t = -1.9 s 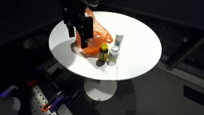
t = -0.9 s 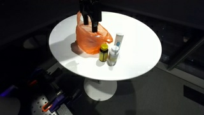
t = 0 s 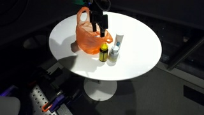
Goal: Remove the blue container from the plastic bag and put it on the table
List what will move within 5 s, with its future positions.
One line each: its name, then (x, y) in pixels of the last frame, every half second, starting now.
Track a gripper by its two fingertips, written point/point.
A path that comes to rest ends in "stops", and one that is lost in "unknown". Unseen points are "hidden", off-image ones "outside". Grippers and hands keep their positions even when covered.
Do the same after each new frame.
blue container: hidden hidden hidden hidden hidden hidden hidden (94, 32) (93, 27) (96, 26) (97, 22)
gripper: (102, 37)/(95, 32) (102, 37)/(95, 32) (104, 35)/(97, 30) (102, 37)/(95, 31) (98, 42)/(92, 35) (96, 44)/(91, 38) (95, 43)/(93, 40) (95, 37)/(93, 34) (94, 30)/(91, 26) (97, 29)/(95, 25) (98, 24)/(96, 20)

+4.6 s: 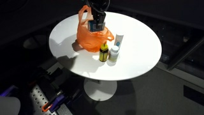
blue container: (96, 26) (97, 21) (97, 20) (91, 10) (78, 1) (68, 5) (67, 20) (71, 29) (73, 33) stops
gripper: (98, 29)/(95, 25) (99, 24)/(96, 20) (98, 24)/(96, 20) (93, 12)/(90, 9) outside (70, 6)/(66, 3) (70, 21)/(65, 19) (75, 30)/(71, 28) (77, 30)/(70, 27) (79, 17)/(70, 12) (79, 8)/(70, 3)

